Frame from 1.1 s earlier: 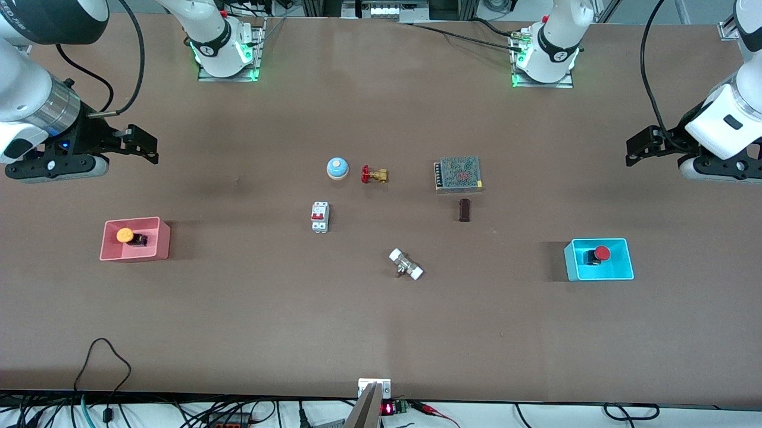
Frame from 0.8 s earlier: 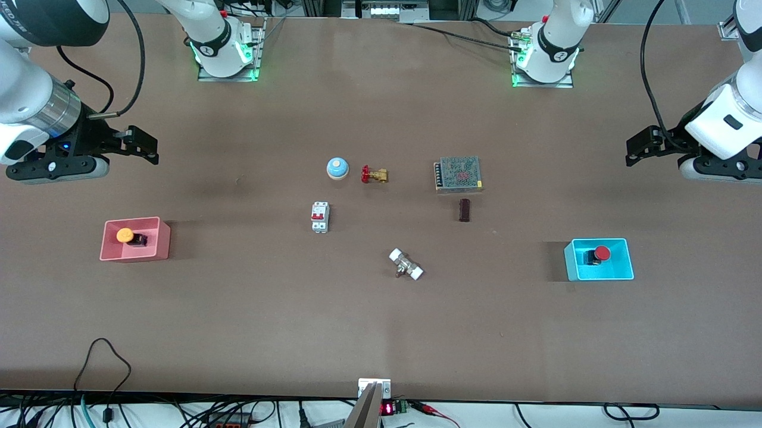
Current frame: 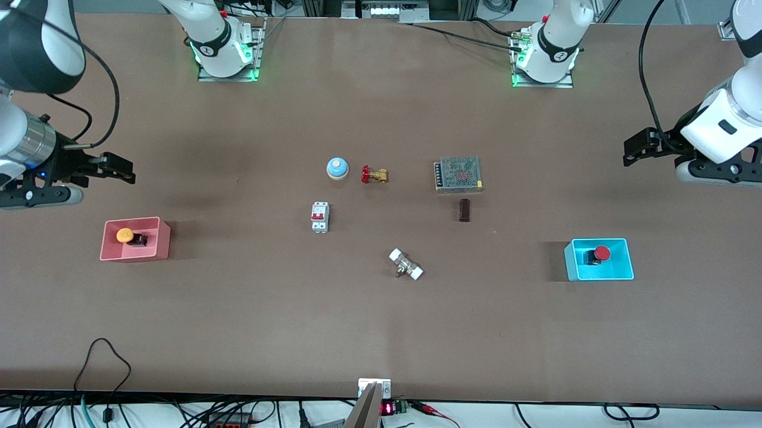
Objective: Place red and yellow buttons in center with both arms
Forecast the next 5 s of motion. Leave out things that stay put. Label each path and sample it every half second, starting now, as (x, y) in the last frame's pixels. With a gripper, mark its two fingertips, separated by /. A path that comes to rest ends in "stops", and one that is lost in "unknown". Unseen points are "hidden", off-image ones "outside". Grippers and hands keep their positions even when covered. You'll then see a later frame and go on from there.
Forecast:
yellow push button: (131, 238) (131, 238) (131, 238) (131, 238) (131, 238) (131, 238) (131, 238) (131, 238) (129, 237) (150, 230) (183, 220)
robot's left gripper: (626, 163)/(673, 166) (622, 171)/(667, 174) (615, 196)/(658, 198) (608, 250)/(646, 249) (595, 262)/(630, 260) (584, 261)/(616, 259) (580, 259)/(611, 258) (587, 260)/(600, 259) (594, 262)/(606, 261) (608, 242)/(622, 242) (554, 236)/(568, 236)
robot's right gripper: (89, 183)/(132, 180) (81, 214)/(120, 206) (95, 230)/(129, 223) (105, 237)/(139, 231) (111, 236)/(143, 232) (113, 236)/(145, 232) (114, 239)/(146, 235) (122, 239)/(143, 237) (126, 239)/(139, 238) (105, 217)/(120, 215) (160, 206)/(175, 204)

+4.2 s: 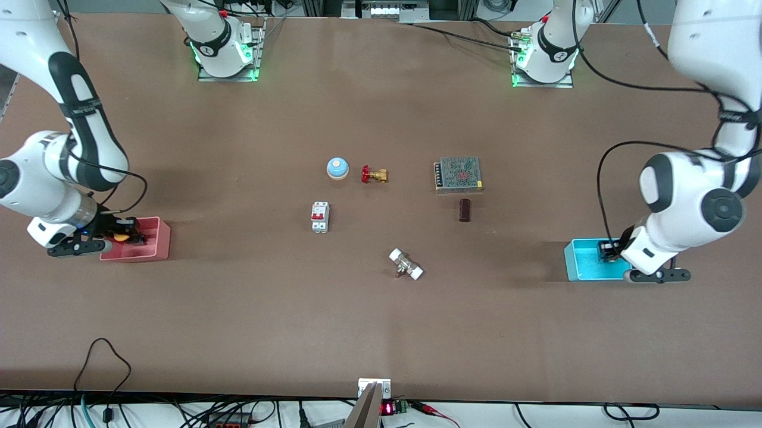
yellow push button: (127, 237) (161, 227) (194, 217) (227, 207) (245, 213) stops
red push button: (612, 251) hidden hidden hidden hidden hidden hidden (445, 240) stops
robot's left gripper: (601, 255)/(614, 255) (603, 240)/(617, 241) (527, 235)/(541, 235) (463, 244)/(476, 243) (437, 245)/(449, 244) (436, 243)/(448, 243) (429, 244)/(456, 242) (439, 244)/(474, 246) (511, 238)/(554, 241) (558, 236)/(602, 239) (602, 220)/(651, 222)
robot's right gripper: (123, 237)/(137, 236) (111, 209)/(126, 207) (181, 207)/(196, 205) (223, 210)/(236, 208) (238, 216)/(251, 215) (241, 217)/(254, 216) (235, 218)/(259, 215) (198, 221)/(233, 222) (136, 191)/(178, 195) (75, 137)/(119, 144) (90, 144)/(133, 150)

